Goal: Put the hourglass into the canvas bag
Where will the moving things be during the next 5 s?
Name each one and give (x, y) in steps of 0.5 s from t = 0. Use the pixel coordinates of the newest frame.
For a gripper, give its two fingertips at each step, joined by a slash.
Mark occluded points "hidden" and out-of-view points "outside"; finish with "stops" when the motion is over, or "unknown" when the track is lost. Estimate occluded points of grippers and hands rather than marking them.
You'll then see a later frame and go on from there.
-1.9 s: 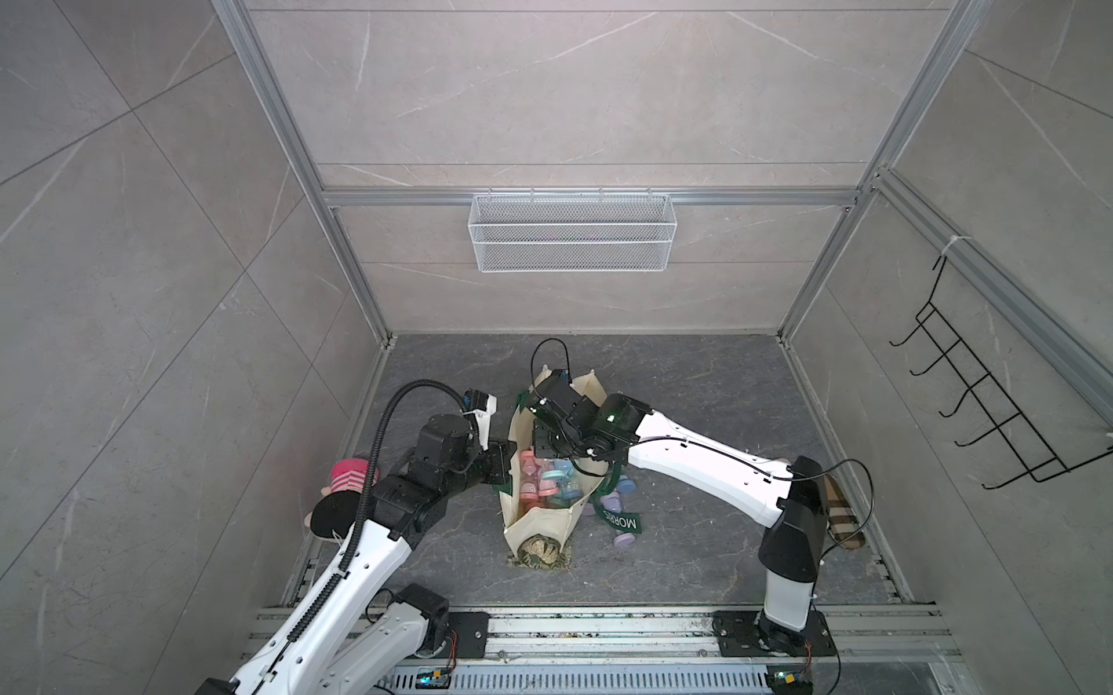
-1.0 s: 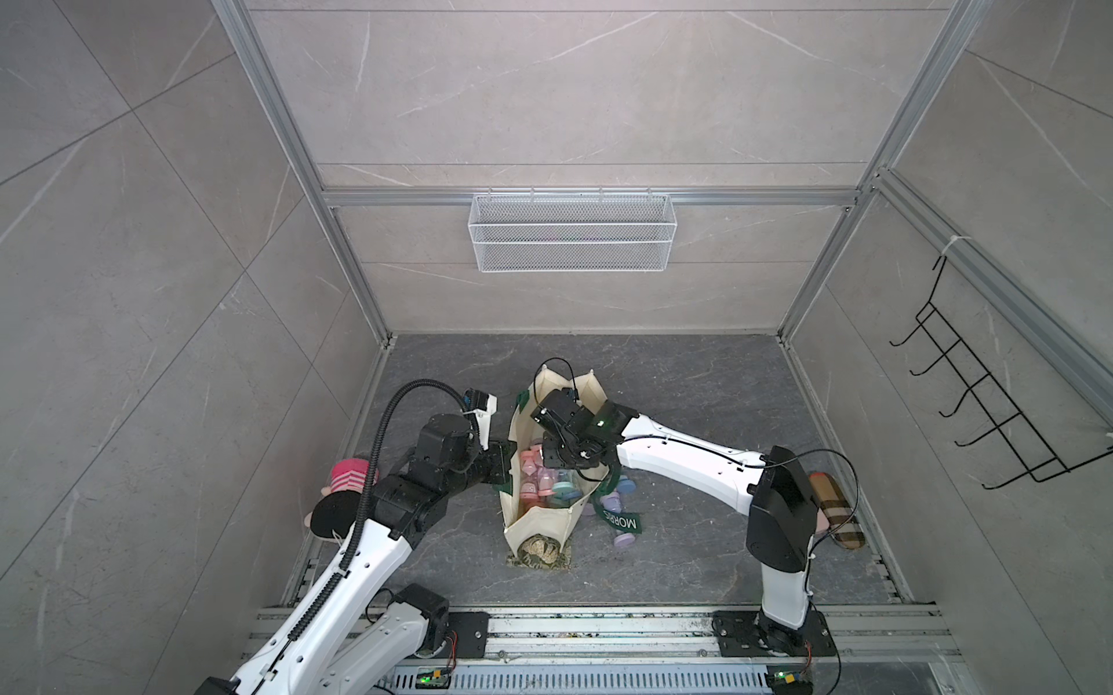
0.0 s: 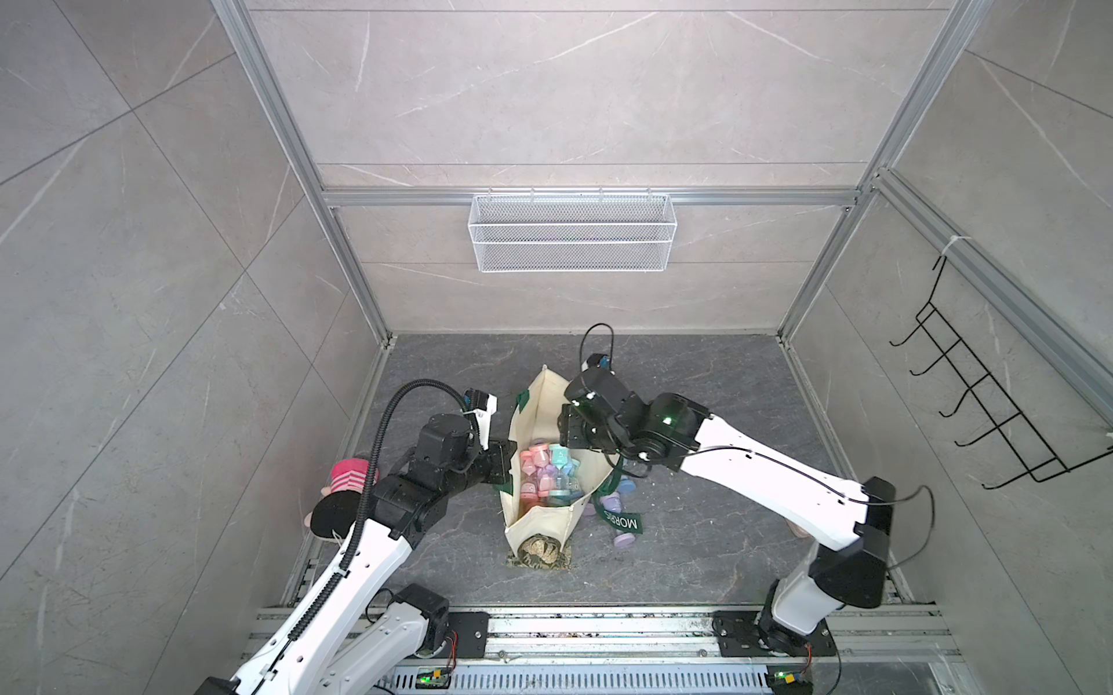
right gripper: (562, 443)/(563, 414) (643, 434)/(649, 405) (639, 446)/(646, 419) (630, 463)/(636, 440) (622, 478)/(625, 457) (618, 480)/(621, 459) (620, 480)/(623, 459) (624, 472)/(627, 451) (626, 470)/(630, 448) (635, 459)/(641, 434) (627, 469)/(631, 448)

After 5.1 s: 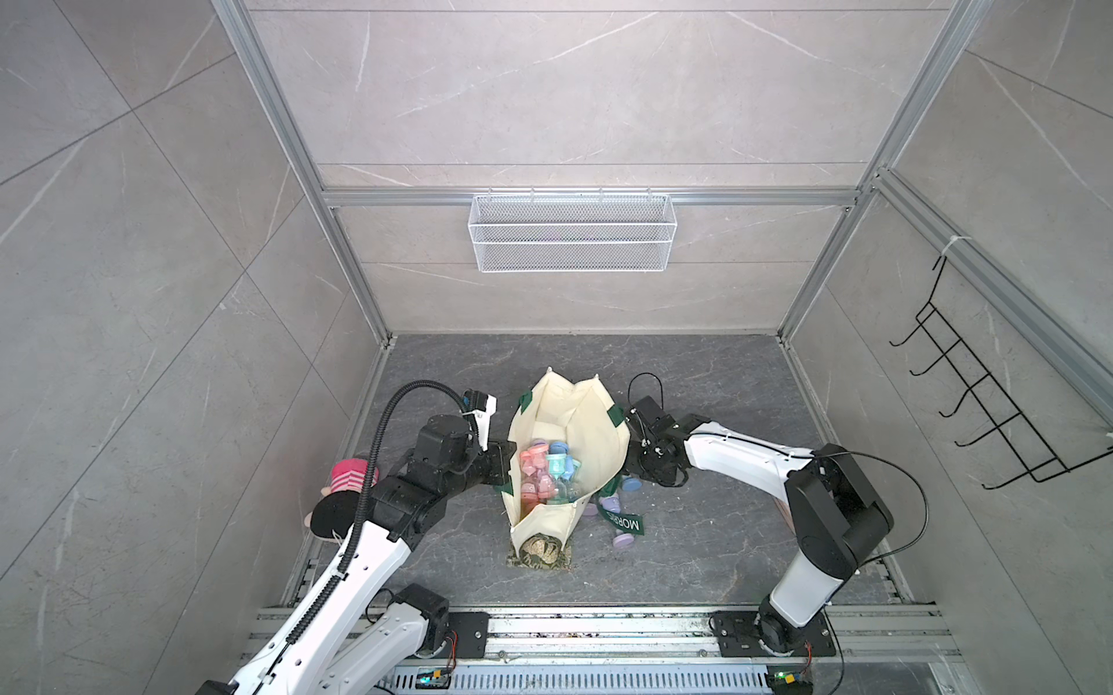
blue hourglass: (630, 473) (631, 473) (639, 469) (648, 466) (656, 462) (645, 430) (608, 425) (583, 432) (571, 433) (563, 434) hidden
right gripper: (624, 473)/(628, 452) (624, 476)/(628, 462) (632, 473)/(635, 459) (639, 469)/(643, 455) (647, 466)/(650, 452) (634, 443)/(638, 428) (597, 440)/(601, 426) (573, 447)/(576, 433) (560, 449)/(564, 435) (547, 451)/(551, 437) (536, 454)/(539, 437)

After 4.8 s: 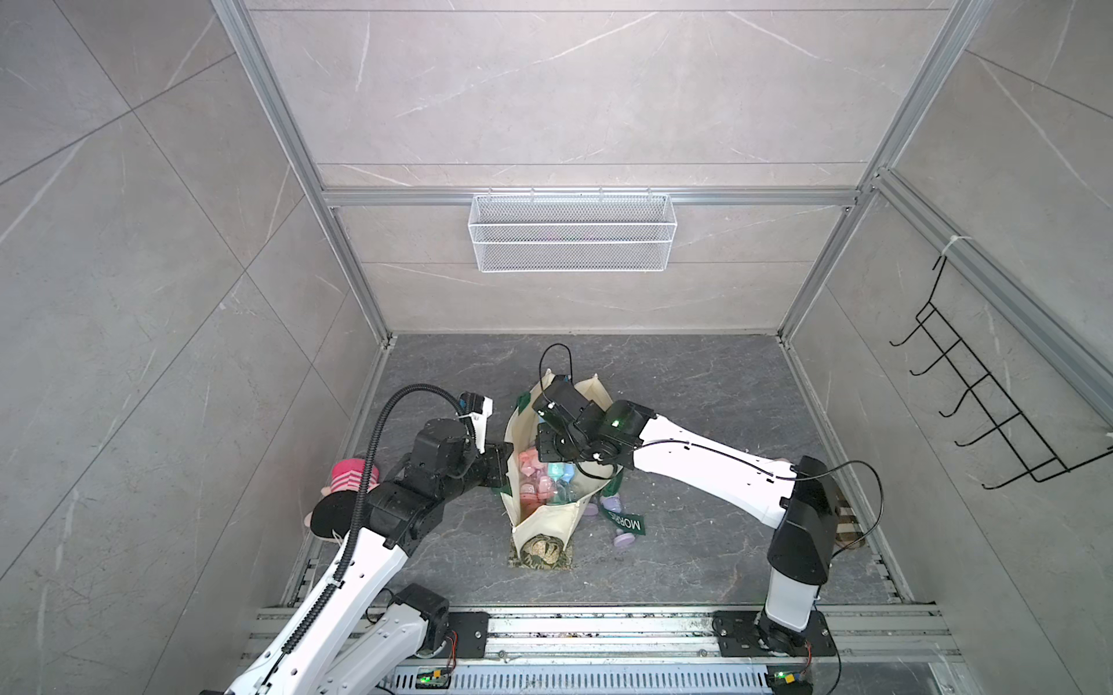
right gripper: (539, 453)/(543, 438) (531, 455)/(534, 436) (533, 449)/(535, 425) (604, 444)/(608, 416) (663, 466)/(670, 438) (638, 488)/(645, 464) (626, 486)/(633, 464) (619, 483)/(625, 462) (616, 481)/(621, 462) (618, 483)/(623, 469) (630, 486)/(637, 474)

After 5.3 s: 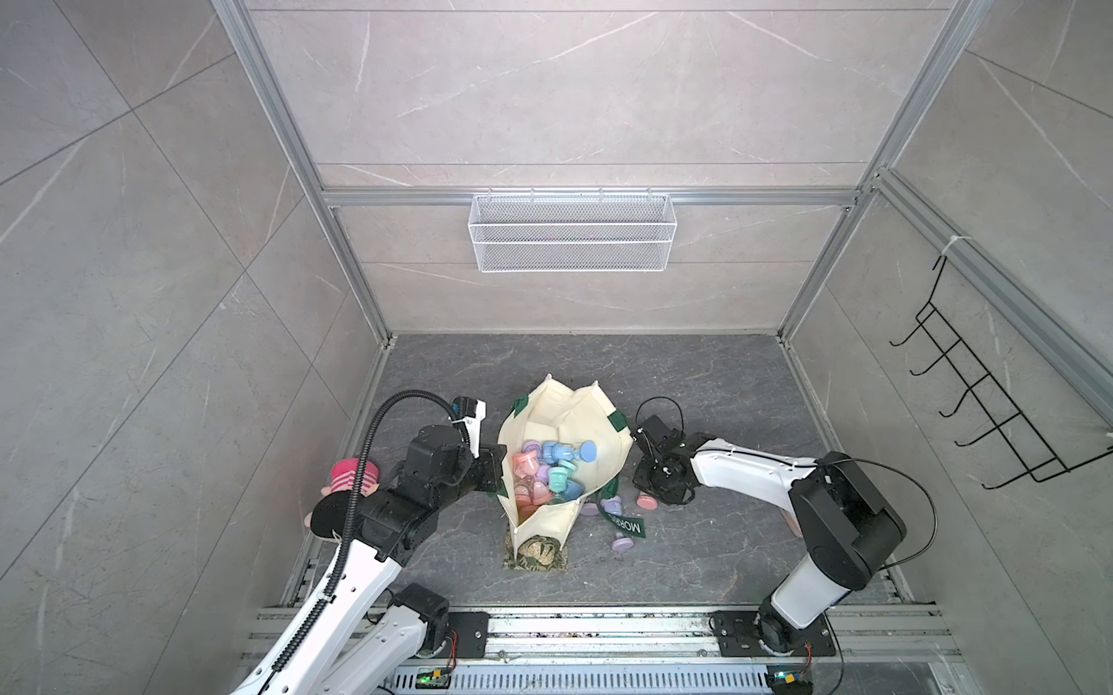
pink hourglass: (647, 488) (658, 488) (666, 477) (660, 456) (645, 432) (615, 416) (591, 412) (566, 424) (542, 447) (532, 468) (535, 476)
right gripper: (638, 487)/(645, 476) (648, 486)/(655, 476) (656, 477)/(663, 466) (650, 461)/(656, 448) (636, 442)/(640, 428) (605, 430)/(608, 415) (581, 428)/(583, 412) (556, 438)/(559, 423) (535, 457)/(538, 443) (523, 467)/(528, 450) (524, 462)/(529, 439)

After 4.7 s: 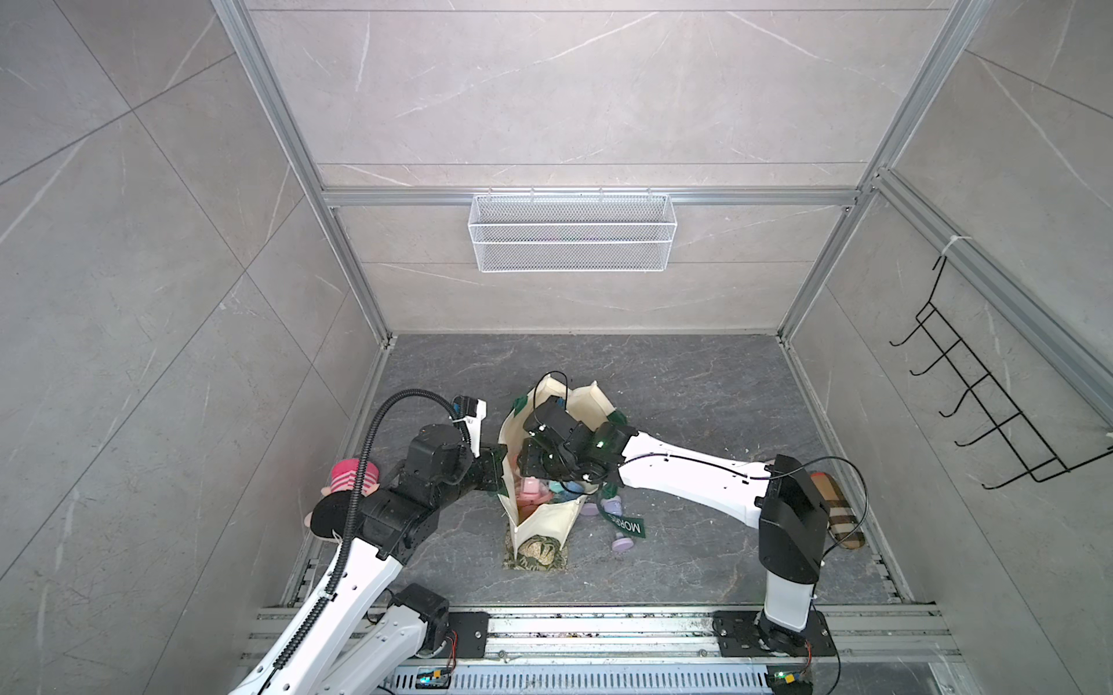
right gripper: (520, 467)/(525, 448) (527, 459)/(532, 433) (571, 519)/(561, 490) (588, 563)/(576, 535) (584, 568)/(575, 542) (587, 554)/(578, 528) (590, 544)/(581, 520) (587, 533)/(581, 511) (581, 525)/(576, 505) (581, 520)/(576, 502) (588, 519)/(583, 505)

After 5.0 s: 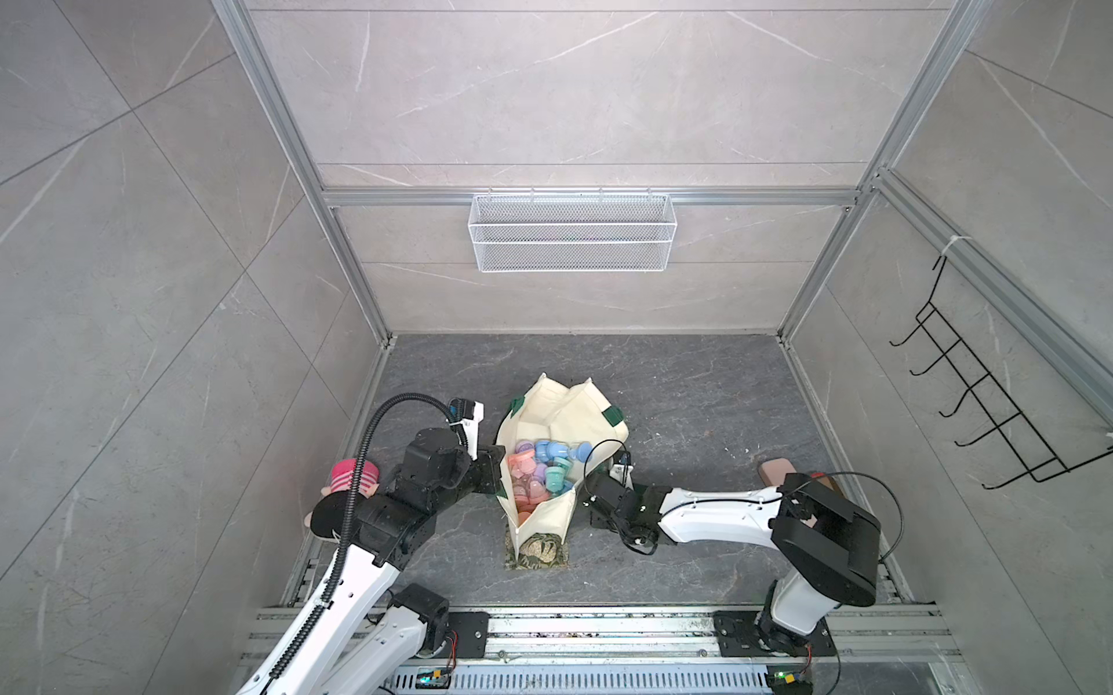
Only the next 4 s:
purple hourglass: hidden hidden hidden (611, 530) (638, 515) (656, 493) (641, 453) (593, 423) (557, 419)
right gripper: (588, 518)/(583, 504) (596, 537)/(590, 523) (600, 549)/(593, 535) (611, 554)/(607, 538) (640, 538)/(636, 524) (657, 515)/(654, 501) (640, 476)/(638, 461) (590, 444)/(590, 428) (553, 437)/(553, 421)

